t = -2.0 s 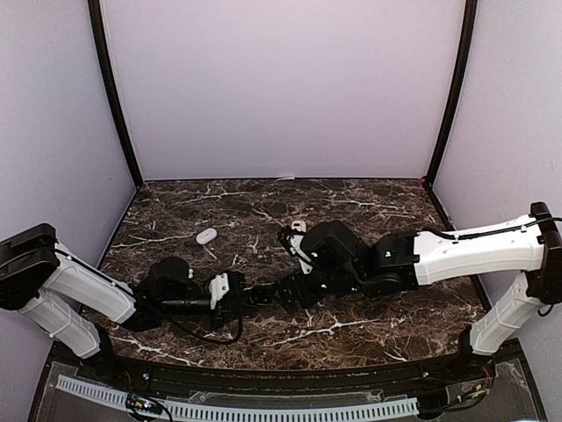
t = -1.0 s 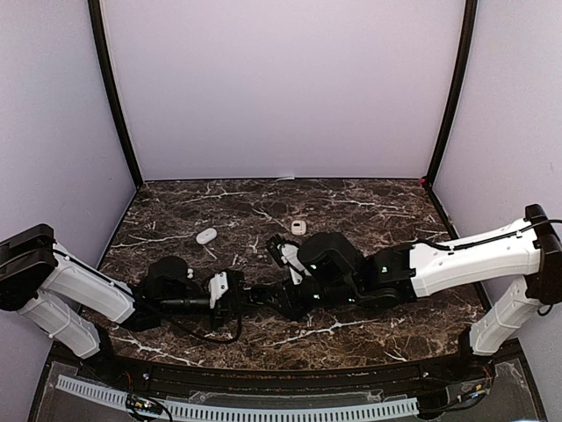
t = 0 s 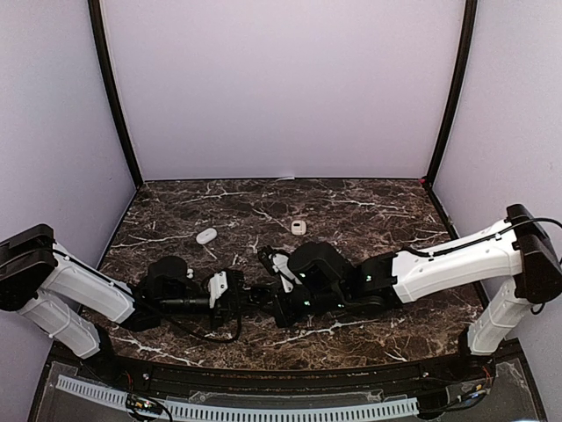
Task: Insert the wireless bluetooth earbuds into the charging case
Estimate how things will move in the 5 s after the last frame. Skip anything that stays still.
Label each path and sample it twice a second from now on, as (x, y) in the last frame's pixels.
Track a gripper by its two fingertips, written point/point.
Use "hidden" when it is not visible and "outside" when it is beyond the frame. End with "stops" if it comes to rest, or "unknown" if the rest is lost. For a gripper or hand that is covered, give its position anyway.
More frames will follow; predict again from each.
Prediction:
black charging case: (258, 295) (258, 294) (258, 294) (257, 295) (261, 304) (263, 306) (263, 308) stops
left gripper: (262, 289)/(262, 302) (262, 288)/(262, 302) (262, 288)/(262, 302) (262, 291)/(262, 304) (266, 302)/(264, 315) (267, 304)/(265, 317) (267, 306)/(265, 319) stops
right gripper: (256, 293)/(258, 305) (254, 292)/(256, 304) (256, 290)/(258, 301) (263, 293)/(265, 302) (268, 304)/(270, 310) (268, 310)/(270, 316) (260, 311)/(263, 317) (259, 311)/(262, 317) (263, 312)/(265, 318) (264, 311)/(267, 317) (263, 307)/(265, 314)

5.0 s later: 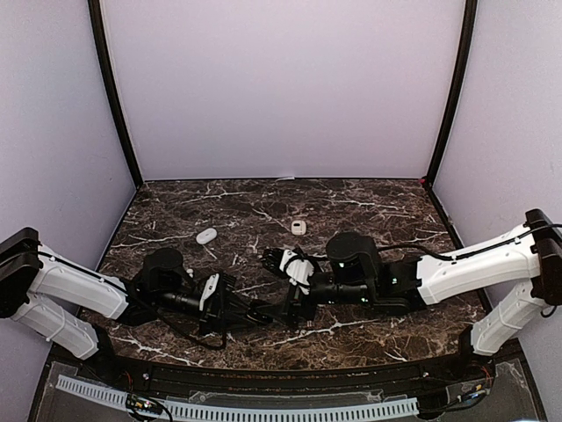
black charging case: (260, 311) (259, 311) (251, 280) (218, 249) (170, 238) (172, 247) (175, 256) (164, 245) (152, 233) (146, 224) (142, 215)
left gripper: (266, 309)/(263, 322) (265, 309)/(263, 322) (255, 280)/(256, 292) (221, 249)/(229, 257) (173, 237)/(182, 243) (174, 245)/(183, 252) (176, 255)/(186, 262) (166, 243)/(175, 250) (154, 231)/(164, 236) (149, 222)/(159, 227) (144, 213)/(155, 217)
right gripper: (263, 307)/(265, 314) (260, 304)/(263, 310) (266, 277)/(269, 281) (258, 268)/(259, 273) (257, 280)/(258, 284) (246, 286)/(247, 290) (234, 292)/(236, 296) (203, 304)/(206, 309) (171, 316)/(176, 322) (163, 312)/(169, 318) (157, 308)/(164, 314)

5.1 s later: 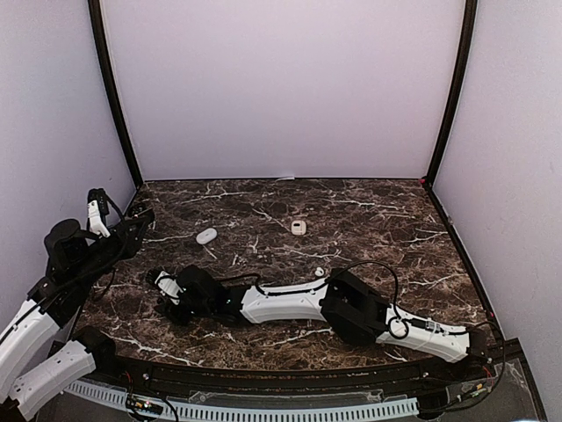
black charging case: (140, 213) (140, 212) (140, 213) (144, 217) (157, 226) (178, 236) (197, 246) (200, 248) stops
black earbud: (161, 302) (163, 303) (180, 306) (212, 313) (242, 320) (256, 322) (268, 324) (268, 324) (268, 324) (267, 319) (267, 316)
left gripper: (143, 211)/(154, 215) (142, 210)/(153, 215) (143, 211)/(153, 215) (147, 215)/(157, 219) (161, 224)/(171, 230) (181, 235)/(191, 242) (200, 246)/(209, 253) (203, 248)/(212, 256) stops
right gripper: (155, 307)/(162, 313) (160, 300)/(164, 306) (178, 304)/(181, 309) (211, 311)/(214, 316) (242, 318)/(245, 322) (257, 320)/(260, 324) (271, 322)/(274, 326) (277, 321)/(279, 326) (277, 325)/(280, 330) (270, 317)/(273, 322) (264, 311)/(268, 318)

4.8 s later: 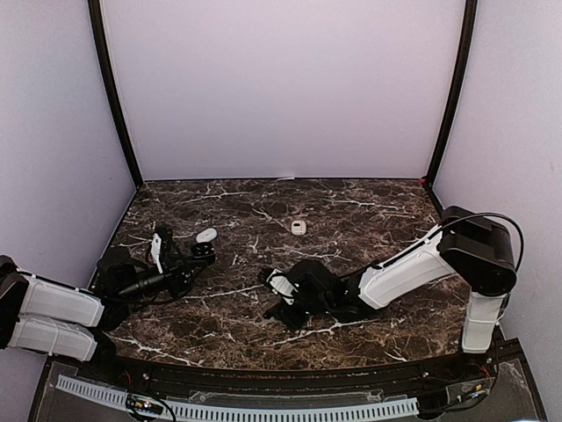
black charging case: (203, 251) (203, 251) (203, 251) (203, 251) (206, 254) (211, 259) (213, 261) stops
left gripper: (206, 251)/(214, 259) (206, 251)/(214, 259) (206, 251)/(214, 259) (206, 251)/(214, 258) (210, 254)/(217, 262) (215, 260)/(221, 268) (217, 262)/(223, 270) stops
right gripper: (266, 312)/(270, 317) (261, 310)/(266, 318) (255, 307)/(263, 318) (253, 305)/(261, 319) (269, 313)/(275, 324) (286, 325)/(291, 332) (286, 324)/(291, 330) (283, 322)/(287, 328) (283, 325)/(288, 331) (282, 326)/(287, 332) (275, 323)/(281, 329)

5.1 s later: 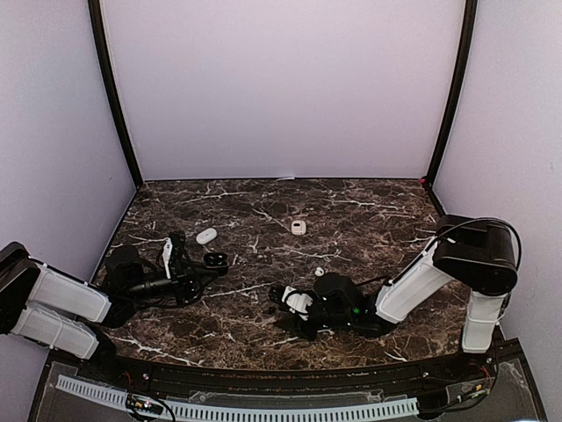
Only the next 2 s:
right gripper: (273, 322)/(279, 328) (271, 309)/(268, 318) stops

